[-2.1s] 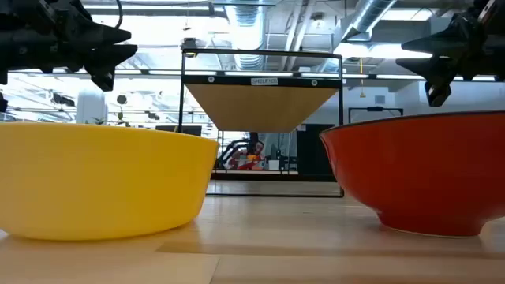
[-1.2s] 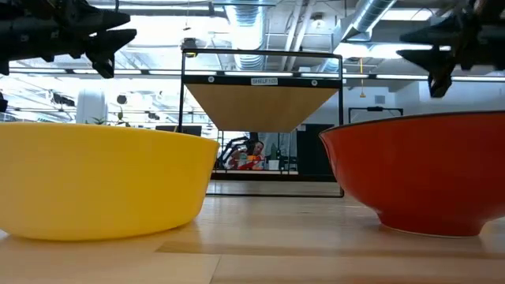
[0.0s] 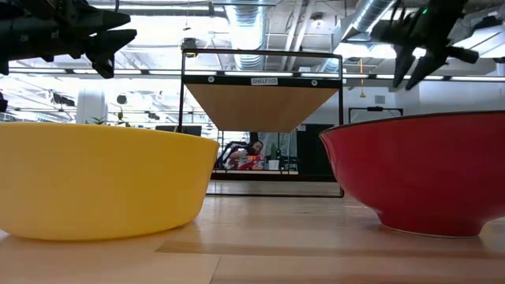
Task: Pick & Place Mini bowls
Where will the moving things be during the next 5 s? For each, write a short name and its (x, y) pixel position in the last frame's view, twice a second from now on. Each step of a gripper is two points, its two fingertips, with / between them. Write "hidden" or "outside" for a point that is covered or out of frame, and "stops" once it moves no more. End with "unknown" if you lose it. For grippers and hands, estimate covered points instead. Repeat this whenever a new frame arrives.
robot's right gripper: (395, 90)/(405, 92) (383, 129)/(394, 130) (391, 157)/(403, 157) (384, 166)/(395, 167) (372, 149)/(382, 152) (376, 163)/(385, 164) (374, 163)/(384, 164) (376, 173)/(385, 174) (379, 172)/(383, 172) (382, 165)/(382, 165) (387, 110)/(387, 110)

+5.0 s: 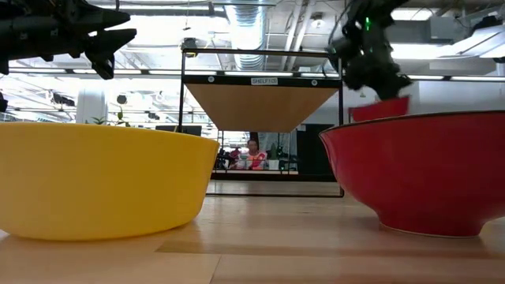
small red bowl: (380, 118) (335, 35) (333, 6) hidden (277, 1) (273, 15) (269, 33) (264, 50) (258, 63) stops
robot's left gripper: (136, 32)/(127, 19) (136, 32)/(128, 20) (136, 32)/(128, 20) (137, 34)/(128, 21) (139, 41)/(131, 29) (141, 47)/(134, 36) stops
robot's right gripper: (387, 110)/(387, 110) (344, 49)/(344, 49) (355, 2)/(355, 2) outside (300, 2)/(300, 2) (282, 33)/(282, 33) (287, 50)/(287, 50) (281, 64)/(281, 64) (280, 80)/(280, 80) stops

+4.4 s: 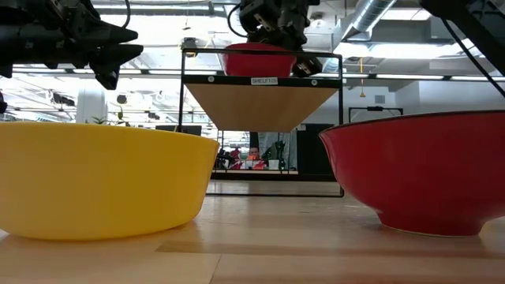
robot's left gripper: (142, 49)/(134, 38) (142, 49)/(134, 38) (142, 49)/(134, 37) (142, 49)/(134, 37) (142, 49)/(134, 37) (142, 44)/(135, 29) (137, 44)/(128, 29) (138, 26)/(129, 11) (134, 24)/(125, 9) (140, 22)/(134, 7) (100, 58)/(98, 44)
robot's right gripper: (278, 82)/(279, 83) (277, 80)/(279, 82) (276, 79)/(280, 84) (275, 75)/(280, 80) (270, 56)/(274, 61) (294, 34)/(297, 38) (311, 2)/(313, 6) (306, 34)/(309, 38) (339, 16)/(340, 22) (360, 10)/(360, 17) (378, 7)/(376, 14)

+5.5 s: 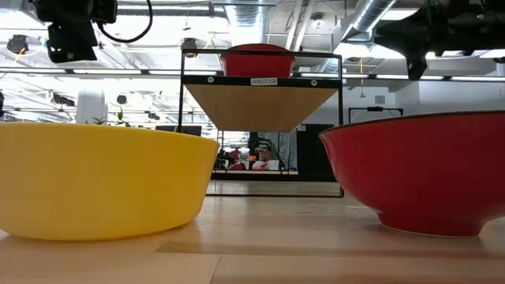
small red bowl: hidden hidden hidden hidden hidden hidden hidden hidden hidden (93, 21) (93, 6)
robot's left gripper: (92, 61)/(91, 47) (96, 58)/(95, 44) (88, 84)/(94, 75) (76, 112)/(83, 108) (57, 132)/(67, 127) (56, 150)/(67, 144) (50, 163)/(61, 158) (54, 170)/(56, 170) (75, 138)/(76, 138) (85, 57)/(85, 56) (94, 40)/(94, 38)
robot's right gripper: (375, 34)/(373, 41) (380, 38)/(377, 44) (380, 39)/(377, 44) (380, 39)/(377, 45) (380, 39)/(377, 45) (380, 39)/(377, 45) (380, 39)/(377, 45) (380, 38)/(377, 44) (380, 24)/(377, 32) stops

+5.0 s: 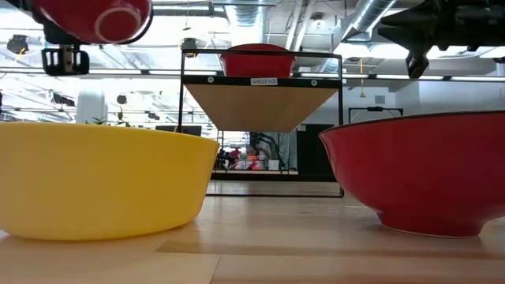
small red bowl: (93, 6) hidden hidden hidden (264, 1) (269, 6) (256, 17) (255, 24) (253, 33) (253, 38) (255, 42)
robot's left gripper: (94, 40)/(94, 38) outside outside outside (258, 3)/(258, 2) (251, 26)/(252, 25) (234, 38)/(235, 37) (229, 48)/(230, 47) (225, 55)/(226, 55) (225, 58)/(226, 58) (228, 61)/(228, 60)

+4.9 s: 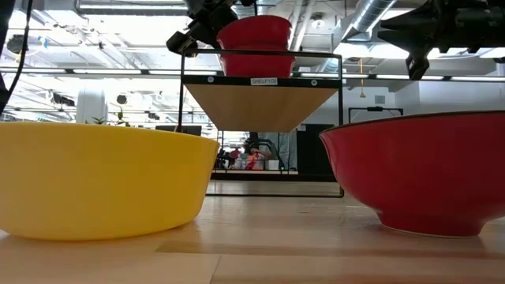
small red bowl: (255, 41) (256, 46) (257, 48) (258, 51) (259, 54) (259, 58) (260, 58) (260, 58) (260, 57) (260, 54) (260, 53)
robot's left gripper: (228, 60)/(228, 60) (229, 64)/(229, 64) (231, 65)/(232, 64) (231, 69)/(233, 67) (230, 70)/(235, 65) (228, 71)/(236, 63) (224, 56)/(234, 46) (232, 58)/(242, 47) (233, 55)/(242, 44) (232, 58)/(242, 46) (249, 22)/(256, 5)

